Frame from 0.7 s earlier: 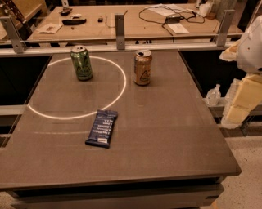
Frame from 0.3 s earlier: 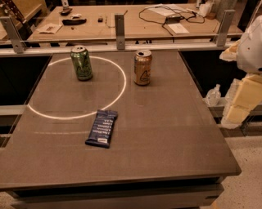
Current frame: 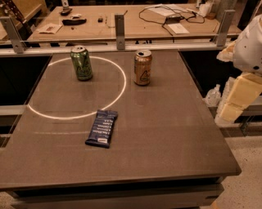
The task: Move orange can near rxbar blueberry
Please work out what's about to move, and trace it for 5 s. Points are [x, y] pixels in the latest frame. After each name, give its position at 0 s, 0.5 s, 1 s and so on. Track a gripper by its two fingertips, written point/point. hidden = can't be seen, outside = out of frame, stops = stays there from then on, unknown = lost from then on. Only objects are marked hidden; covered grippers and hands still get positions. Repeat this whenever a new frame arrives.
robot gripper: [219, 122]/[218, 57] [216, 118]/[220, 64] [209, 114]/[217, 69] [197, 111]/[212, 74] [183, 110]/[207, 78] [178, 111]/[206, 80] [172, 110]/[201, 80] [168, 99]/[191, 75] [164, 93]/[183, 71] [158, 90]/[176, 67] [148, 89]/[168, 64]

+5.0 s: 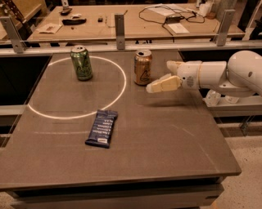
orange can: [143, 68] [143, 68] [143, 68] [139, 69] [140, 69] [142, 68] [138, 73] [133, 83] [129, 95] [126, 103] [125, 109]
robot gripper: [148, 89]/[168, 64] [138, 83]/[157, 63] [128, 78]/[147, 61] [128, 73]/[140, 62] [130, 71]/[142, 62] [132, 71]/[144, 60] [129, 78]/[141, 64] [124, 89]/[136, 72] [119, 102]/[131, 84] [116, 112]/[129, 91] [116, 120]/[128, 96]

